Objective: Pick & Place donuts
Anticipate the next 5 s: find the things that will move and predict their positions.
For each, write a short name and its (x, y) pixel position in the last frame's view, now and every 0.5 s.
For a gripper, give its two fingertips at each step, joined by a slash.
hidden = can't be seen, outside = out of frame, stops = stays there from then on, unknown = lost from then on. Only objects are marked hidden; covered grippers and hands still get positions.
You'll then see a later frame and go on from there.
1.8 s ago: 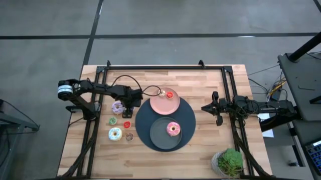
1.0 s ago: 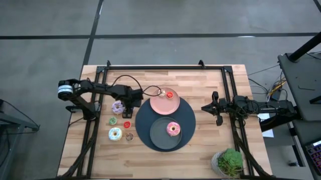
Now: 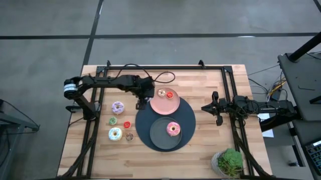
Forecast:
blue cupcake: (146, 98) (152, 97) (155, 97) stops
left gripper: (142, 98)/(149, 99) (148, 97)/(156, 98) (151, 97)/(159, 98) (152, 97)/(160, 99) (152, 98)/(160, 99) (152, 98)/(160, 99) (151, 98)/(160, 99) (151, 97)/(161, 98) (149, 96)/(159, 98) (142, 98)/(152, 100) (132, 103)/(141, 102)

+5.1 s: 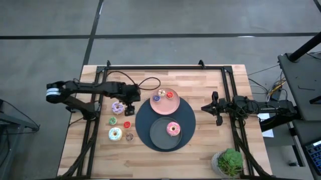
left gripper: (129, 103)/(139, 102) (123, 103)/(132, 100) (118, 102)/(127, 99) (119, 103)/(128, 100) (120, 107)/(129, 104) (120, 113)/(129, 112) (119, 119)/(129, 121) (123, 122)/(133, 124) stops

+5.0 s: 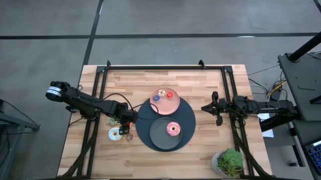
red cupcake: (127, 125) (127, 125) (127, 125) (127, 125) (127, 125) (127, 125) (128, 124) (131, 123) (137, 116) (145, 108) (144, 107)
left gripper: (125, 122)/(134, 123) (124, 122)/(134, 123) (124, 123)/(134, 123) (123, 124)/(133, 125) (123, 125)/(133, 125) (124, 125)/(133, 125) (125, 124)/(132, 125) (127, 123)/(135, 123) (134, 115)/(141, 116) (142, 107)/(149, 109) (140, 106)/(148, 108)

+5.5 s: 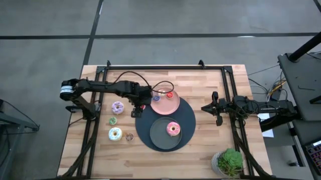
red cupcake: (142, 105) (139, 103) (149, 100) (159, 100) (160, 103) (159, 105) (158, 105) (158, 105) (161, 103) (166, 100) (169, 99)
left gripper: (138, 105)/(146, 106) (136, 102)/(143, 103) (145, 100)/(153, 102) (155, 100)/(162, 102) (156, 102)/(164, 104) (155, 104)/(162, 105) (155, 104)/(162, 106) (155, 104)/(162, 106) (157, 102)/(165, 104) (163, 99)/(170, 101) (165, 99)/(173, 100)

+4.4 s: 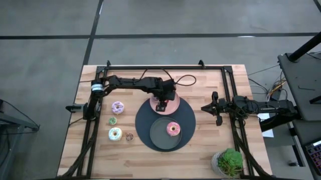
red cupcake: (166, 100) (168, 99) (171, 100) (172, 100) (173, 100) stops
left gripper: (162, 100)/(170, 101) (165, 98)/(172, 100) (167, 99)/(175, 100) (168, 100)/(176, 101) (170, 100)/(177, 101) stops

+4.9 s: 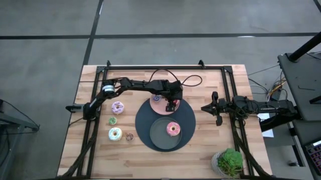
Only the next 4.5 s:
left gripper: (171, 100)/(179, 102) (169, 100)/(179, 101) (169, 99)/(180, 100) (168, 98)/(178, 98) (152, 101)/(162, 102) (136, 102)/(146, 102) (125, 101)/(135, 100) (122, 100)/(130, 96) (122, 101)/(127, 93) (122, 104)/(128, 95)

